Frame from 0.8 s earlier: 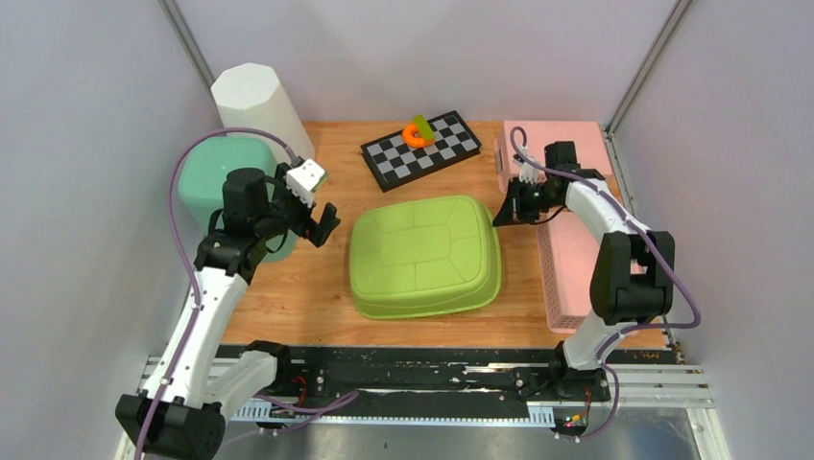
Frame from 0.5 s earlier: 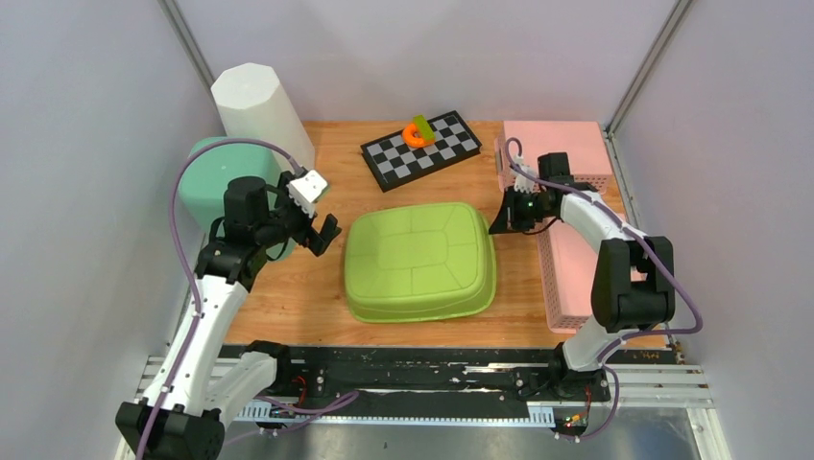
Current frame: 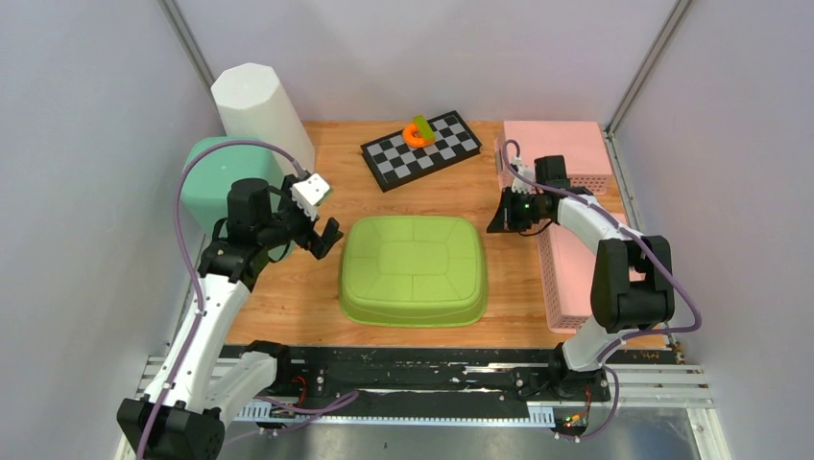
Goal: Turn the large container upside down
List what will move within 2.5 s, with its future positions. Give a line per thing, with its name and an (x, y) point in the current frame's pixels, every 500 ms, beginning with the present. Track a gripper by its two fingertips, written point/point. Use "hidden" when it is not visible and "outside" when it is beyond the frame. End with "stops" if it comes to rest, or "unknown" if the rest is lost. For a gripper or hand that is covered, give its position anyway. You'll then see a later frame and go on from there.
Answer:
robot's left gripper: (316, 204)/(343, 233) (319, 206)/(345, 235) (320, 207)/(346, 236) (323, 211)/(347, 241) (325, 214)/(342, 255) (318, 238)/(329, 289)
robot's right gripper: (487, 230)/(487, 230) (487, 225)/(489, 225) (480, 216)/(492, 213) (458, 230)/(471, 210) (479, 265)/(485, 226) (511, 315)/(512, 259)

